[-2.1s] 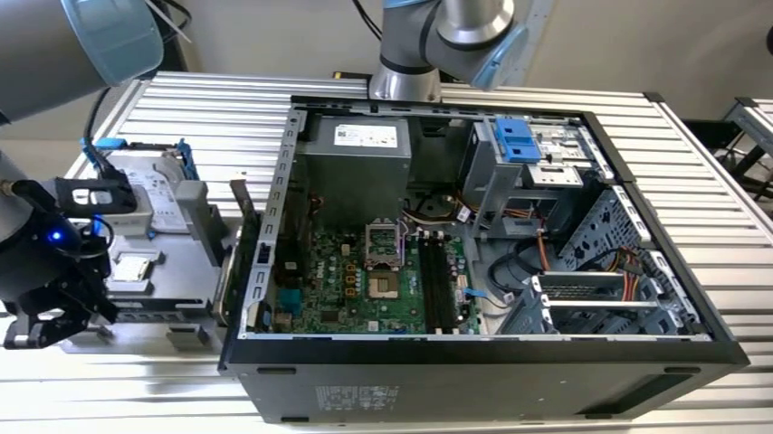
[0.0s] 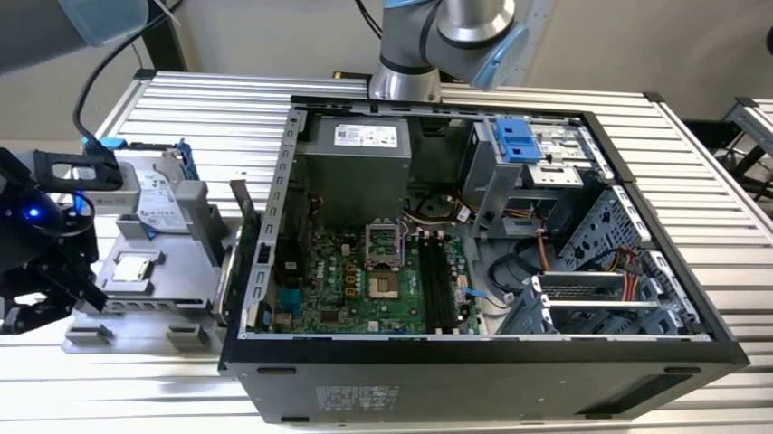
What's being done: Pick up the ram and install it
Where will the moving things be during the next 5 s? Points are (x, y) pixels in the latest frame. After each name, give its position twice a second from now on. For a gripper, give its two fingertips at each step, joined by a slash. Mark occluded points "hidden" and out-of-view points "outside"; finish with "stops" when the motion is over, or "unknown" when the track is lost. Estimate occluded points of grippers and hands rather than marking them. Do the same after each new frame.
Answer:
RAM stick: (127, 305) (122, 300) (117, 295) (113, 290) (108, 284) (108, 278) (105, 270) (100, 262) (97, 253) (90, 242) (82, 233)
gripper: (96, 306)/(96, 306) (92, 302)/(92, 302) (86, 297)/(86, 297) (81, 292)/(81, 292) (77, 287)/(77, 287) (78, 279)/(78, 279) (76, 272)/(76, 272) (70, 264)/(70, 264) (68, 254)/(68, 254) (67, 245)/(67, 245) (59, 235)/(59, 235)

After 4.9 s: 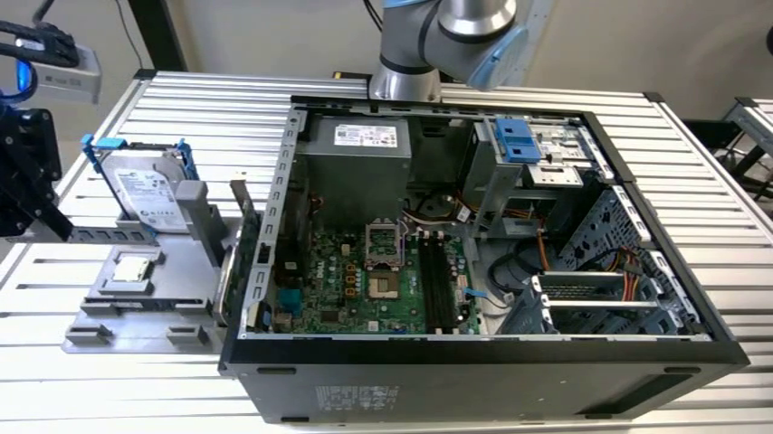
RAM stick: (83, 235) (77, 226) (71, 219) (67, 214) (64, 209) (60, 205) (57, 200) (65, 200) (83, 200) (102, 200) (123, 200)
gripper: (61, 237)/(61, 237) (53, 228)/(53, 228) (44, 219)/(44, 219) (36, 211)/(36, 211) (30, 204)/(30, 204) (29, 202)/(29, 202) (28, 202)/(28, 202) (36, 202)/(36, 202) (56, 202)/(56, 202) (78, 202)/(78, 202) (100, 202)/(100, 202)

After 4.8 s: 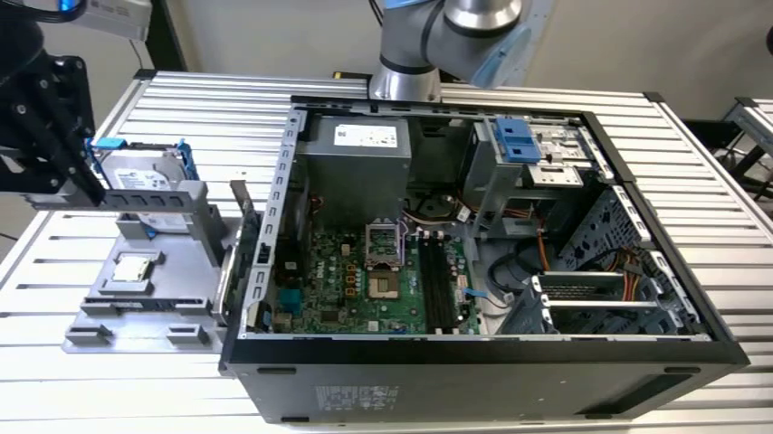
RAM stick: (114, 200) (137, 201) (160, 201) (183, 201) (206, 202) (231, 203) (259, 203) (286, 203) (313, 204) (338, 203) (363, 203)
gripper: (91, 202)/(91, 202) (115, 202)/(115, 202) (139, 203)/(139, 203) (163, 203)/(163, 203) (189, 203)/(189, 203) (215, 203)/(215, 203) (241, 203)/(241, 203) (268, 203)/(268, 203) (294, 203)/(294, 203) (321, 204)/(321, 204) (348, 204)/(348, 204)

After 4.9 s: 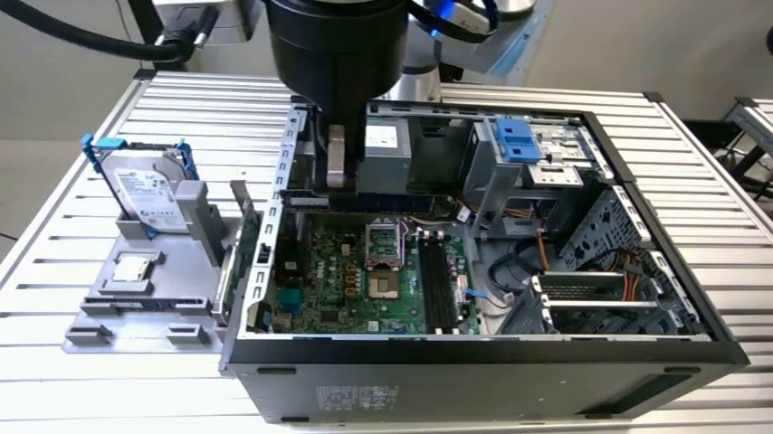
RAM stick: (358, 203) (383, 203) (409, 203) (435, 203) (455, 204) (465, 204) (476, 204) (482, 204) (482, 204) (481, 195) (480, 187)
gripper: (343, 204)/(343, 204) (369, 204)/(369, 204) (395, 204)/(395, 204) (421, 204)/(421, 204) (441, 204)/(441, 204) (455, 204)/(455, 204) (462, 204)/(462, 204) (464, 204)/(464, 204) (464, 204)/(464, 204) (464, 196)/(464, 196) (463, 186)/(463, 186)

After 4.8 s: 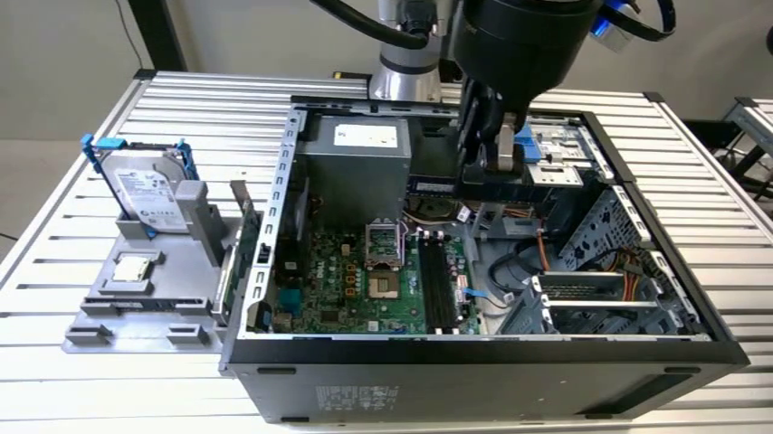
RAM stick: (481, 190) (480, 181) (479, 172) (478, 163) (477, 157) (476, 153) stops
gripper: (464, 190)/(464, 190) (463, 180)/(463, 180) (463, 170)/(463, 170) (462, 161)/(462, 161) (462, 153)/(462, 153) stops

